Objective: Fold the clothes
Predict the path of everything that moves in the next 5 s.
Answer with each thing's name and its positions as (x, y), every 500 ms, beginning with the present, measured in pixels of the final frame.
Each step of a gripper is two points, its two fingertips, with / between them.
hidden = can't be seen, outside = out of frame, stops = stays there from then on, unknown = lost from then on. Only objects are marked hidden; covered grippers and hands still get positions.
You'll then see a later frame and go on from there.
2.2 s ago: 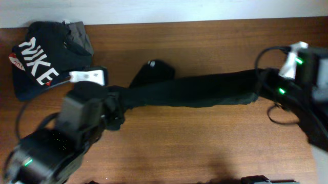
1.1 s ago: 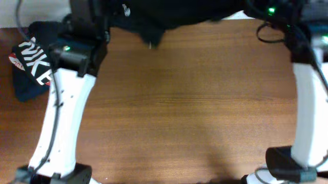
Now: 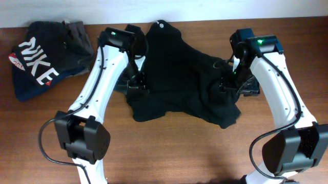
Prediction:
black t-shirt: (179, 80) (180, 80) (180, 80) (180, 80) (177, 83) (174, 86) (170, 88) stops
robot's left gripper: (127, 93)/(147, 94) (130, 118)/(149, 118) (132, 117)/(147, 117) (138, 120)/(138, 120) (124, 124)/(124, 124) (114, 128)/(114, 128) (101, 129)/(101, 129) (106, 125)/(106, 124) (88, 116)/(113, 112) (126, 87)/(129, 86) (147, 88)/(147, 88)
robot's right gripper: (224, 93)/(245, 95) (226, 95)/(248, 97) (226, 93)/(248, 96) (243, 74)/(246, 75) (230, 79)/(230, 79) (226, 76)/(227, 76) (243, 67)/(245, 67) (263, 50)/(263, 51) (223, 78)/(223, 78) (215, 104)/(215, 104) (214, 111)/(214, 111)

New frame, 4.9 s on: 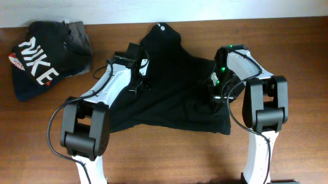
black t-shirt: (171, 88) (172, 88) (179, 89) (182, 89) (182, 89) (182, 89) (182, 88) (195, 88) (200, 87) (198, 87) (196, 87)
robot's left gripper: (146, 88)/(146, 88) (148, 90)/(148, 90) (142, 89)/(142, 89) (133, 91)/(133, 91) (140, 105)/(140, 105) (141, 104)/(143, 104) (137, 105)/(145, 106) (133, 107)/(146, 107) (132, 106)/(148, 106) (147, 95)/(147, 95) (139, 98)/(139, 98)
robot's right gripper: (214, 110)/(214, 110) (218, 116)/(218, 116) (242, 116)/(242, 116) (250, 95)/(257, 99) (247, 75)/(247, 75) (242, 81)/(242, 82) (245, 74)/(245, 74) (264, 72)/(264, 72) (276, 44)/(299, 55) (246, 44)/(264, 52) (234, 45)/(254, 52)

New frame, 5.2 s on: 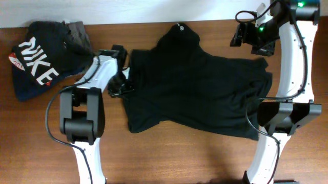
black t-shirt: (195, 86) (173, 94) (171, 94) (171, 94) (171, 94) (171, 94) (171, 94) (176, 95) (185, 96) stops
robot's left gripper: (129, 99)/(129, 99) (105, 110)/(105, 110) (90, 107)/(90, 107) (83, 99)/(107, 89) (86, 100)/(110, 90) (86, 100)/(110, 90) (86, 100)/(110, 90) (86, 100)/(110, 90) (86, 99)/(110, 89) (99, 93)/(123, 85) (109, 91)/(134, 85)
robot's right gripper: (230, 45)/(251, 52) (219, 46)/(242, 52) (206, 53)/(231, 56) (224, 90)/(253, 95) (247, 96)/(248, 96) (239, 99)/(239, 99) (237, 103)/(237, 103) (246, 104)/(246, 104) (267, 100)/(269, 100) (258, 111)/(258, 111) (248, 122)/(249, 123)

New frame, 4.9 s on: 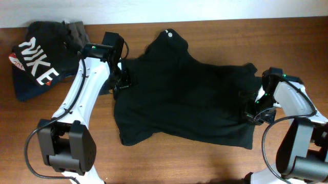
robot's left gripper: (109, 92)/(134, 86) (109, 91)/(134, 85) (109, 91)/(134, 85) (109, 91)/(134, 85) (109, 91)/(134, 85) (109, 91)/(134, 85) (109, 91)/(134, 85) (114, 87)/(138, 83) (149, 74)/(149, 74) (151, 82)/(151, 82) (142, 83)/(143, 83)
robot's right gripper: (248, 123)/(249, 123) (254, 130)/(255, 130) (255, 142)/(255, 142) (250, 128)/(251, 128) (240, 137)/(241, 137) (241, 142)/(241, 142) (244, 151)/(244, 151) (254, 116)/(268, 131) (252, 104)/(253, 104) (244, 116)/(245, 116) (254, 119)/(254, 119)

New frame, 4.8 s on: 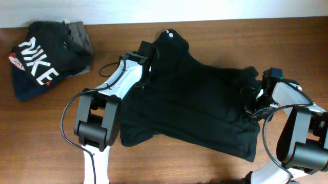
black t-shirt: (187, 99) (191, 100) (190, 100) (190, 100) (190, 100) (189, 101) (190, 101) (190, 101) (190, 101) (188, 99) (180, 96)
robot's left gripper: (147, 84)/(148, 84) (132, 81)/(134, 80) (121, 80)/(121, 80) (142, 89)/(142, 89) (132, 96)/(132, 96) (124, 95)/(124, 95) (132, 59)/(132, 59) (152, 61)/(154, 61) (149, 62)/(153, 61) (143, 62)/(147, 61) (126, 60)/(131, 59)
robot's right gripper: (250, 118)/(250, 118) (257, 119)/(257, 119) (257, 119)/(257, 119) (256, 118)/(256, 118) (256, 118)/(256, 118) (255, 119)/(256, 119) (258, 93)/(260, 94) (243, 82)/(243, 82) (238, 86)/(238, 86) (244, 85)/(244, 85) (246, 82)/(246, 82)

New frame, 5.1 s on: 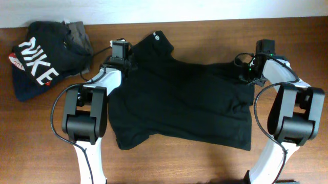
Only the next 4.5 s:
robot's left gripper: (125, 60)/(130, 59) (124, 61)/(129, 59) (145, 55)/(150, 55) (149, 54)/(154, 55) (148, 61)/(154, 62) (139, 57)/(146, 57) (135, 52)/(142, 52) (117, 39)/(142, 39) (103, 66)/(131, 65) (90, 119)/(118, 107)
robot's right gripper: (245, 78)/(245, 79) (237, 65)/(237, 65) (230, 70)/(230, 70) (228, 70)/(228, 70) (230, 62)/(230, 62) (242, 62)/(242, 62) (248, 63)/(248, 63) (256, 39)/(278, 50) (246, 42)/(265, 55) (248, 69)/(277, 81)

